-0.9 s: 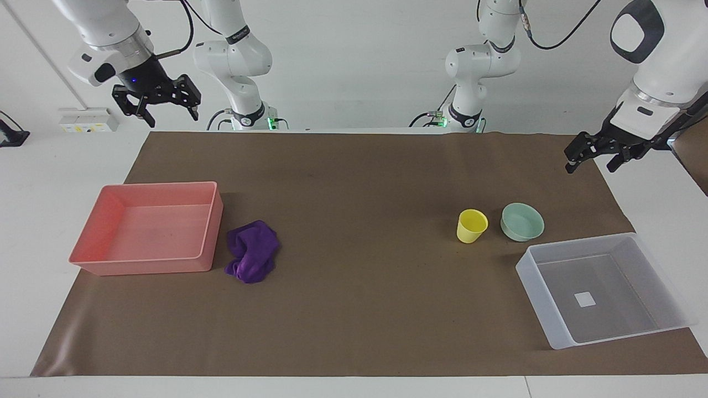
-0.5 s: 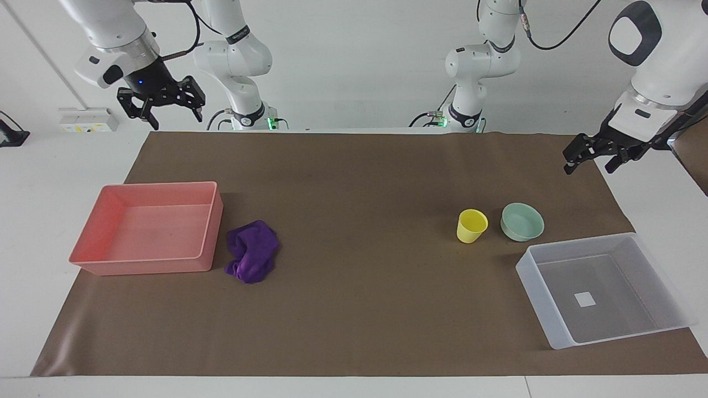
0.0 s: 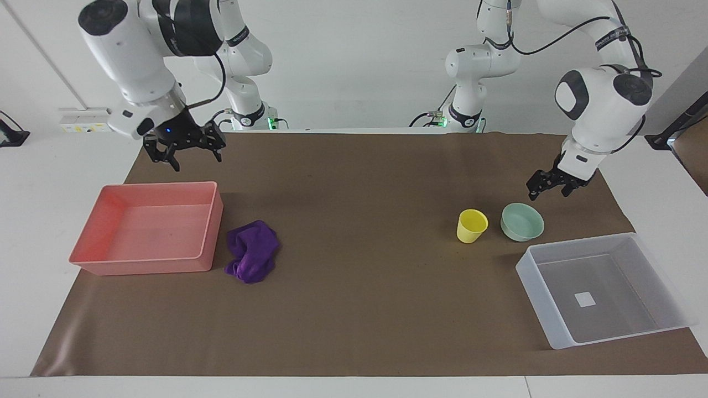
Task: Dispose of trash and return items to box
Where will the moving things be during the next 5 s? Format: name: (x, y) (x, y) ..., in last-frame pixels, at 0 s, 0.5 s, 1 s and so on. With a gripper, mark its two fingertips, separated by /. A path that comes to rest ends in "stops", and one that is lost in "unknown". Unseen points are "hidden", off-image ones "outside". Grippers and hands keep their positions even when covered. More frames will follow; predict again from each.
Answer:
purple cloth: (252, 251) (252, 251) (252, 252) (252, 250) (237, 232) (184, 199) (150, 201) (168, 219) (177, 228) stops
green bowl: (522, 222) (522, 222) (518, 217) (529, 210) (570, 226) (588, 269) (561, 268) (557, 269) stops
robot's left gripper: (533, 199)/(563, 196) (520, 213)/(546, 209) (521, 220)/(531, 217) (547, 203)/(548, 202) (596, 224)/(597, 224) (597, 265)/(598, 264) (571, 263)/(572, 263) (577, 261)/(593, 255) (595, 211)/(623, 203) (550, 169)/(581, 163) (490, 212)/(515, 205)
robot's right gripper: (178, 167)/(217, 159) (219, 230)/(254, 219) (237, 260)/(267, 249) (251, 261)/(261, 257) (239, 236)/(243, 235) (173, 195)/(178, 195) (144, 204)/(148, 204) (168, 225)/(174, 224) (151, 218)/(182, 214) (185, 207)/(220, 204) (158, 158)/(197, 156)

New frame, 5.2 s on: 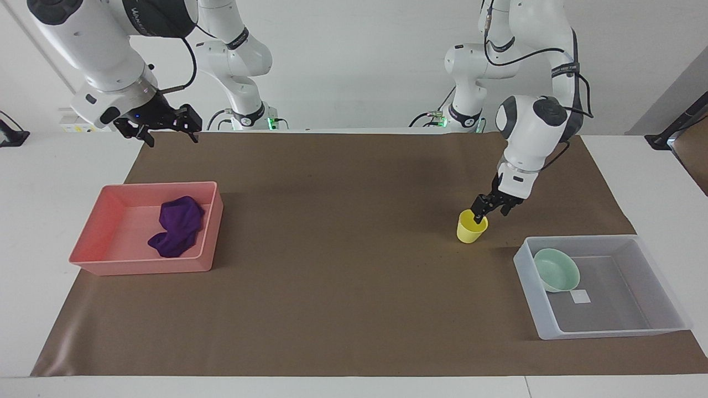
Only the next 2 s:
yellow cup: (471, 226) (471, 227) (506, 218) (539, 231) (559, 259)
robot's left gripper: (478, 223)/(502, 216) (481, 228)/(485, 227) (496, 218)/(497, 217) (608, 230)/(609, 229) (575, 259)/(576, 258)

